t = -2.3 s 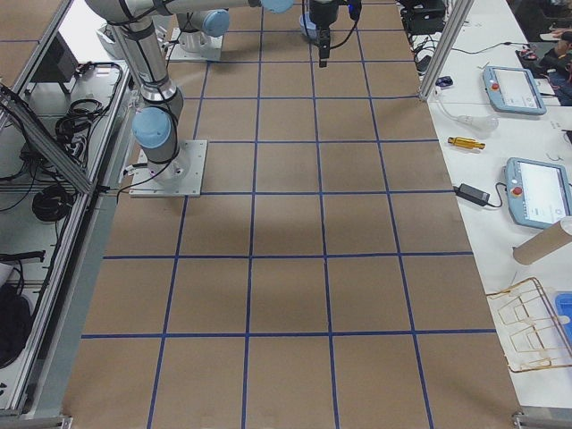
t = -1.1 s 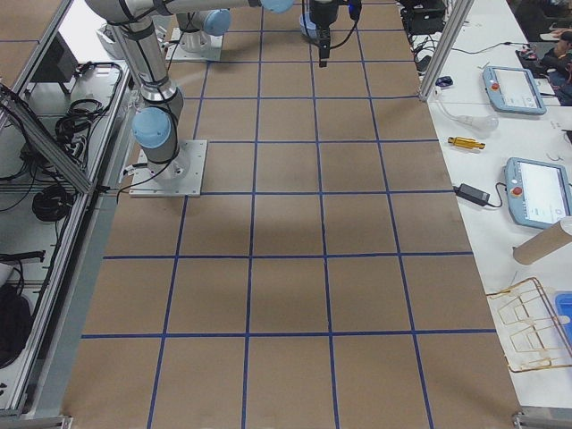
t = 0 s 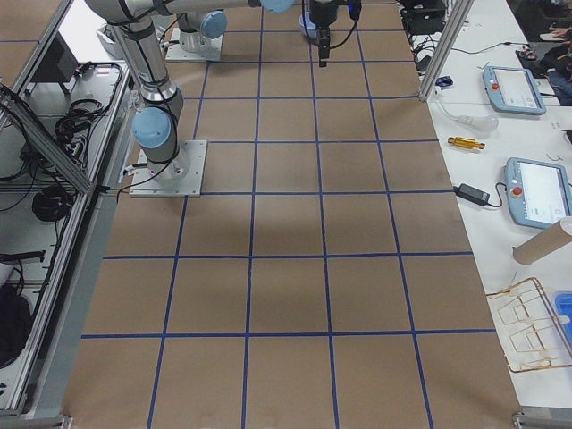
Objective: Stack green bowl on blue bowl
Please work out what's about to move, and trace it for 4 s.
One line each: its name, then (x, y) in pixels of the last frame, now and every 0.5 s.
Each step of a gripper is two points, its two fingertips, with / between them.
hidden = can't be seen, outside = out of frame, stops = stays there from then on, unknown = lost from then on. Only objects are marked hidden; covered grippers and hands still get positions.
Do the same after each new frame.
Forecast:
green bowl: hidden hidden (312, 5) (312, 9) (312, 15) (312, 20) stops
left gripper: outside outside (311, 3)/(311, 1) (311, 7)/(311, 4) (311, 13)/(311, 10) (311, 18)/(311, 13) outside outside outside

